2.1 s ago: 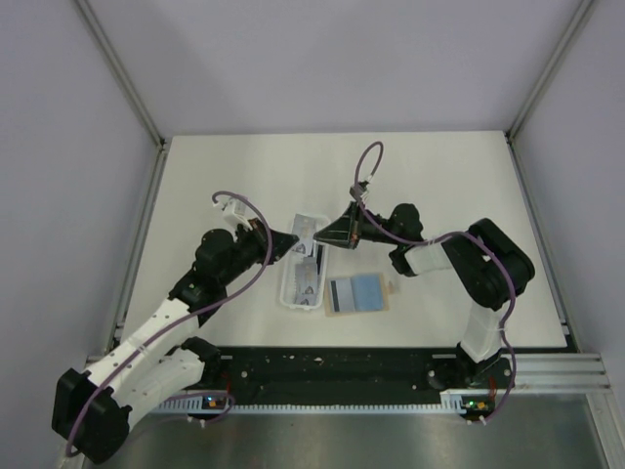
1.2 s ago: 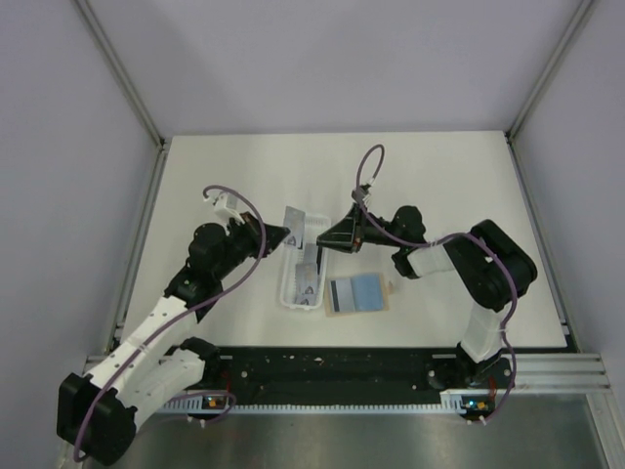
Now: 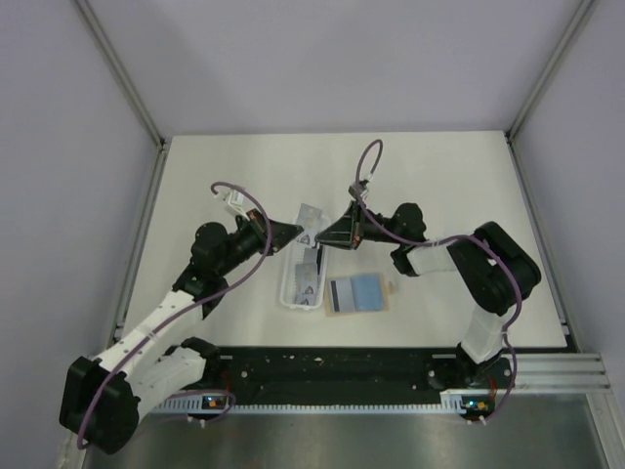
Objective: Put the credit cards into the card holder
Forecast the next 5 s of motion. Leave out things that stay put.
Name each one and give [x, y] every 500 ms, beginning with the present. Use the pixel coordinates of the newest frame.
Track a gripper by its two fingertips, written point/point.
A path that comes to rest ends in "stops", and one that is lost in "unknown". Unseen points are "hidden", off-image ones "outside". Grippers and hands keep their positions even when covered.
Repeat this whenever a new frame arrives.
silver patterned credit card: [308, 225] [308, 225] [308, 225] [307, 225] [307, 226] [300, 223] [294, 220] [291, 234] [292, 256] [291, 269] [285, 270]
grey credit card with black stripe: [311, 262] [311, 262] [311, 262] [311, 262] [311, 262] [311, 253] [311, 244] [330, 235] [353, 240] [363, 261] [365, 268]
robot's left gripper: [301, 227]/[301, 227] [300, 227]/[300, 227] [299, 227]/[300, 227] [296, 228]/[298, 227] [295, 226]/[295, 226] [294, 226]/[294, 226] [284, 221]/[284, 221] [278, 227]/[278, 227] [285, 256]/[285, 256] [282, 270]/[282, 270] [278, 268]/[278, 268]
robot's right gripper: [314, 238]/[314, 239] [314, 238]/[314, 239] [314, 238]/[314, 239] [314, 239]/[314, 239] [314, 239]/[314, 239] [313, 240]/[313, 240] [317, 249]/[317, 249] [332, 250]/[332, 250] [359, 250]/[359, 250] [370, 271]/[370, 271] [371, 277]/[371, 277]

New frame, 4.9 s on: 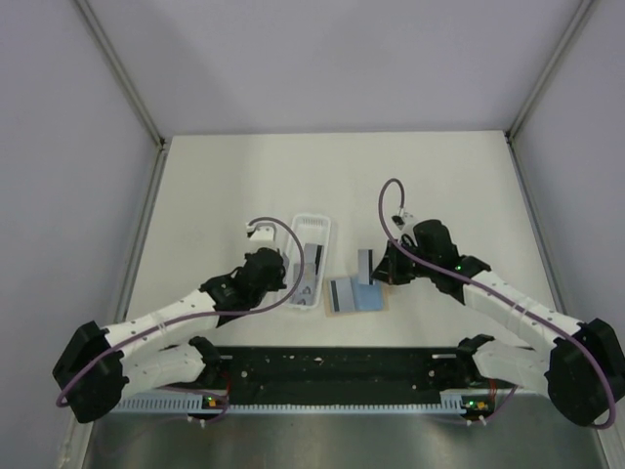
grey credit card with black stripe: [365, 267] [365, 269] [364, 268] [362, 266] [352, 254] [343, 243] [343, 245] [344, 247] [344, 247] [345, 247] [354, 246]
robot's left gripper: [279, 270]/[279, 270] [280, 267]/[280, 267] [276, 268]/[282, 268] [264, 264]/[285, 263] [277, 233]/[305, 236] [318, 244]/[337, 253] [338, 248]/[339, 250] stops
robot's right gripper: [371, 276]/[371, 276] [371, 278]/[371, 278] [370, 278]/[370, 278] [370, 277]/[370, 277] [356, 262]/[356, 262] [350, 255]/[350, 255] [351, 259]/[351, 259] [356, 251]/[355, 247] [354, 246]/[354, 244] stops

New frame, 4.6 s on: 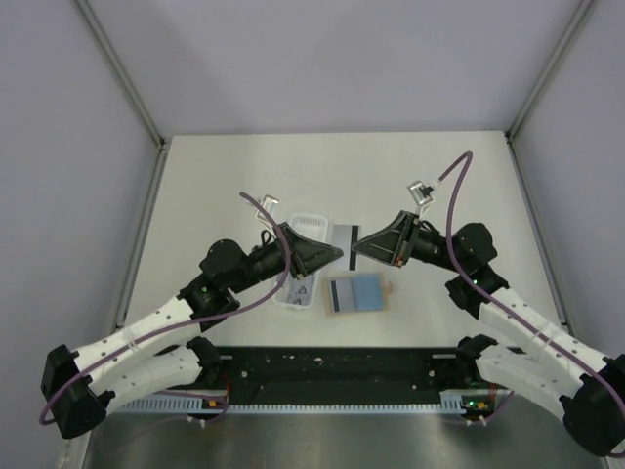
grey credit card with black stripe: [346, 247] [357, 245] [371, 254] [389, 279] [393, 288] [390, 288] [386, 288] [385, 289] [384, 290] [386, 286] [374, 282]
robot's left gripper: [342, 250]/[342, 250] [332, 248]/[336, 250] [305, 239]/[311, 241] [341, 279]/[341, 279] [358, 289]/[358, 289] [370, 286]/[370, 286] [372, 293]/[372, 293] [362, 295]/[362, 295] [348, 299]/[348, 299] [343, 301]/[343, 301] [343, 301]/[343, 301]
robot's right gripper: [351, 245]/[351, 244] [354, 244]/[354, 244] [374, 250]/[374, 250] [395, 279]/[395, 279] [398, 287]/[398, 287] [393, 284]/[393, 284] [390, 286]/[390, 286] [390, 286]/[390, 286] [391, 287]/[391, 287] [395, 281]/[395, 281] [374, 281]/[374, 281]

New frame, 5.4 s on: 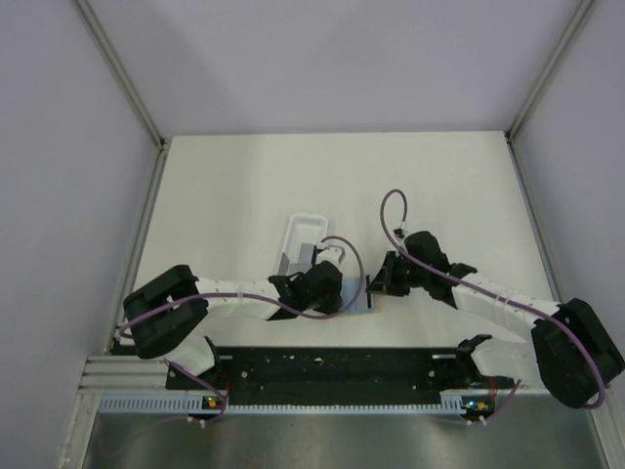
grey credit card with black stripe: [364, 292] [368, 294] [374, 294] [385, 290] [386, 284] [380, 287] [376, 291] [376, 293] [374, 296] stops
tan card holder with blue sleeves: [349, 296] [349, 296] [351, 297] [360, 295] [369, 297] stops
robot's left gripper: [341, 303]/[341, 303] [334, 303]/[334, 303] [328, 290]/[328, 290] [335, 293]/[335, 293] [341, 285]/[341, 285] [340, 291]/[340, 291] [336, 300]/[336, 300] stops
robot's right gripper: [367, 289]/[367, 289] [375, 291]/[375, 291] [378, 291]/[378, 291] [392, 289]/[392, 289] [397, 283]/[397, 283] [380, 285]/[380, 285] [380, 287]/[380, 287] [379, 287]/[379, 287] [379, 293]/[379, 293] stops

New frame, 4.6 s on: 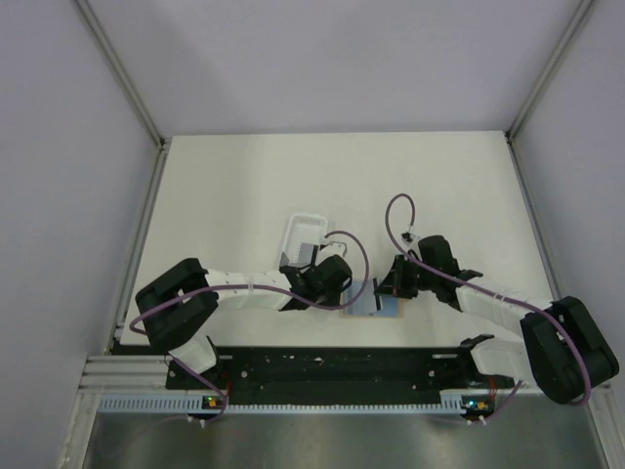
grey credit card with black stripe: [371, 295] [370, 296] [367, 297] [364, 298] [379, 302] [383, 302] [382, 302] [382, 302] [375, 302] [368, 303] [367, 304]
tan card holder with blue sleeves: [372, 298] [372, 298] [372, 298] [372, 298] [386, 301] [391, 302] [391, 302] [391, 302] [385, 302] stops
robot's right gripper: [375, 291]/[375, 291] [374, 292]/[374, 292] [372, 293]/[372, 293] [367, 294]/[367, 295] [371, 296]/[384, 298] [378, 293]/[393, 295] [400, 288]/[400, 288] [399, 297]/[399, 297] [386, 298]/[386, 298] [377, 301]/[377, 301] [381, 299]/[384, 299]

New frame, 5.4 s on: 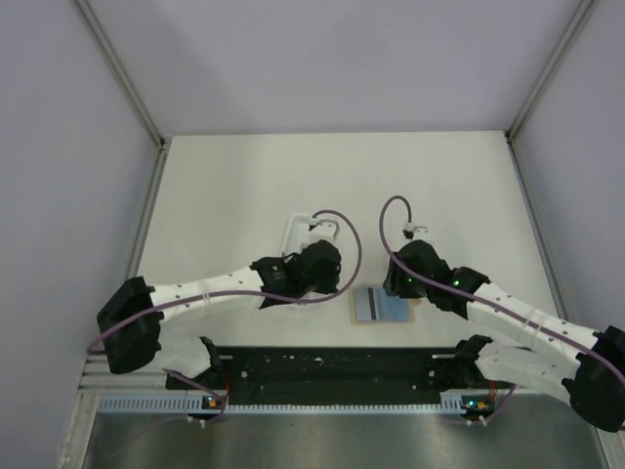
silver patterned credit card: [284, 271] [284, 271] [284, 271] [283, 271] [283, 271] [282, 271] [281, 271] [279, 270] [278, 269] [283, 261] [307, 238]
robot's left gripper: [332, 277]/[337, 278] [267, 253]/[290, 252] [266, 264]/[286, 265] [274, 267]/[285, 268] [277, 267]/[282, 267] [275, 267]/[281, 267] [272, 267]/[278, 267] [270, 267]/[276, 267] [273, 266]/[273, 266] [273, 260]/[273, 260] [300, 236]/[300, 236]
robot's right gripper: [385, 285]/[398, 285] [384, 288]/[397, 288] [381, 288]/[395, 288] [381, 289]/[395, 289] [381, 290]/[394, 290] [380, 291]/[394, 291] [379, 292]/[393, 292] [379, 292]/[392, 292] [378, 293]/[392, 293] [378, 291]/[391, 290] [366, 270]/[382, 263]

